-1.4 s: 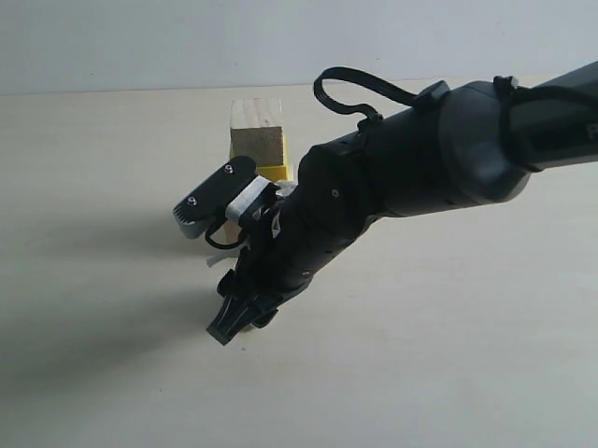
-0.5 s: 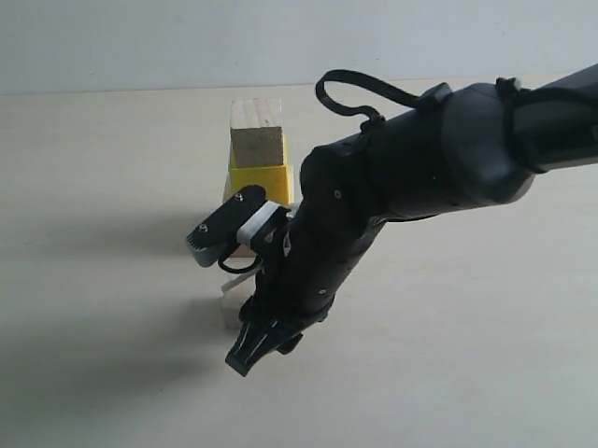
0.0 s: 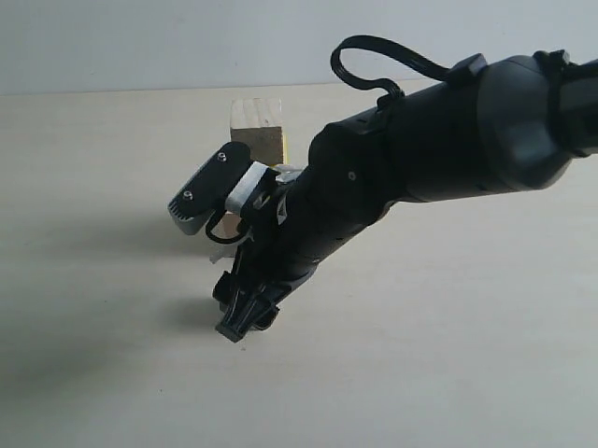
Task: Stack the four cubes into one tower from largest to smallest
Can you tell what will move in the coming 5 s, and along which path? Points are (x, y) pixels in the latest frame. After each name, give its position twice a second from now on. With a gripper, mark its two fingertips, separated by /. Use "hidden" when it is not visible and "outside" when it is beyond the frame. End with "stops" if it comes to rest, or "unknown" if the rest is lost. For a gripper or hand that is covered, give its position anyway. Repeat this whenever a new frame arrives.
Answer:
smallest wooden cube: hidden hidden hidden hidden hidden (236, 306) (267, 249) (317, 163) (335, 119) (338, 81) (310, 36)
robot's right gripper: (228, 314)/(266, 255) (233, 327)/(270, 269) (226, 320)/(265, 264) (229, 327)/(265, 276) (231, 329)/(261, 292) (226, 312)/(262, 276) (244, 271)/(286, 234) (316, 182)/(359, 146) (359, 73)/(404, 46) (334, 110)/(368, 80) (308, 46)/(340, 14)

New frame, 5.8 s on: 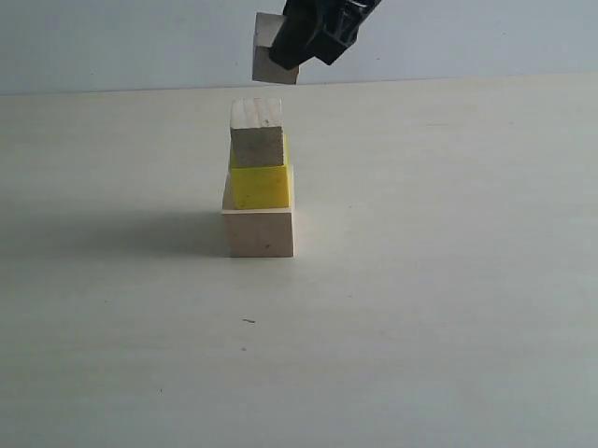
smallest wooden cube: (276, 49) (263, 52) (249, 34) (256, 49) (257, 73) (255, 73) (255, 74) (257, 76) (258, 79) (259, 86) (255, 87)
robot's right gripper: (277, 63)/(290, 22) (263, 63)/(274, 24) (252, 48)/(261, 10) (259, 60)/(267, 24) (260, 82)/(268, 47) (254, 80)/(265, 47) (261, 93)/(272, 61) (261, 95)/(273, 64) (258, 85)/(270, 53) (259, 92)/(271, 61) (254, 92)/(267, 61)

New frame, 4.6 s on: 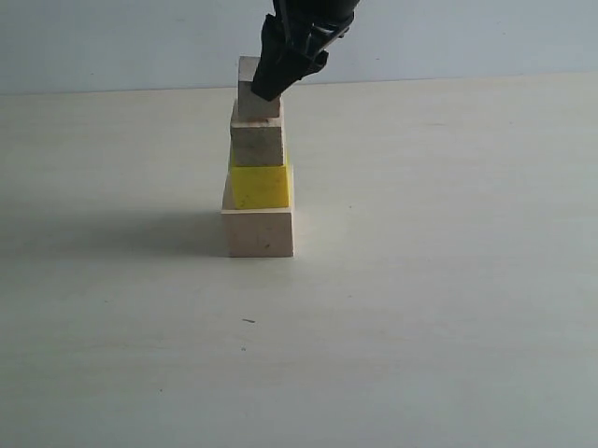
robot's right gripper: (259, 93)/(271, 61) (254, 92)/(267, 61) (255, 92)/(267, 61) (256, 92)/(268, 61) (255, 93)/(269, 60) (256, 93)/(269, 60) (252, 81)/(266, 48) (275, 54)/(285, 35) (295, 55)/(296, 55) (295, 76)/(296, 76) (292, 78)/(292, 77)

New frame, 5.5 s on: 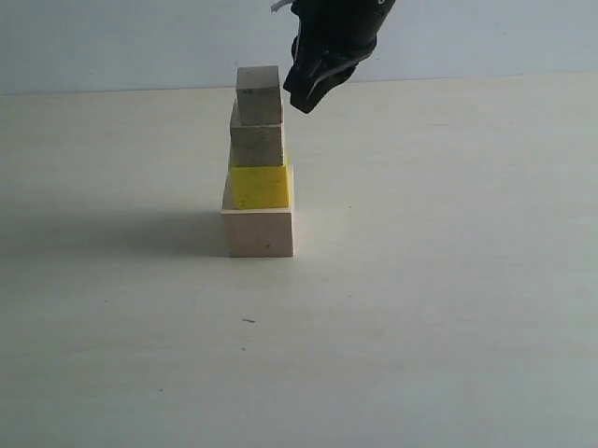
robot's right gripper: (299, 105)/(299, 105) (290, 94)/(290, 94) (290, 94)/(290, 94) (293, 94)/(293, 94) (284, 94)/(284, 94) (291, 94)/(291, 94) (287, 89)/(287, 89) (283, 92)/(284, 92) (336, 11)/(336, 10) (434, 7)/(435, 7) outside

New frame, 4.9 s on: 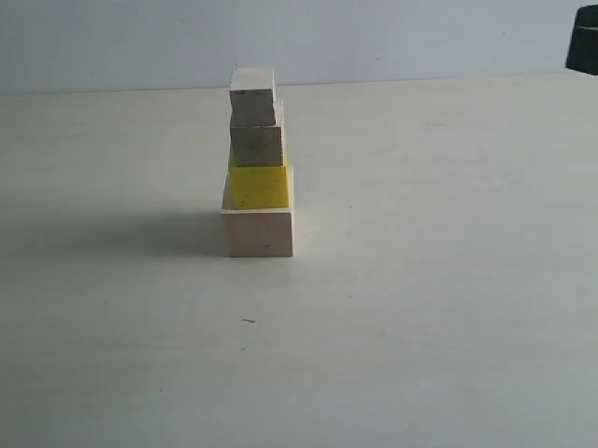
robot's right gripper: (577, 24)/(577, 24) outside outside outside outside outside outside outside outside outside outside

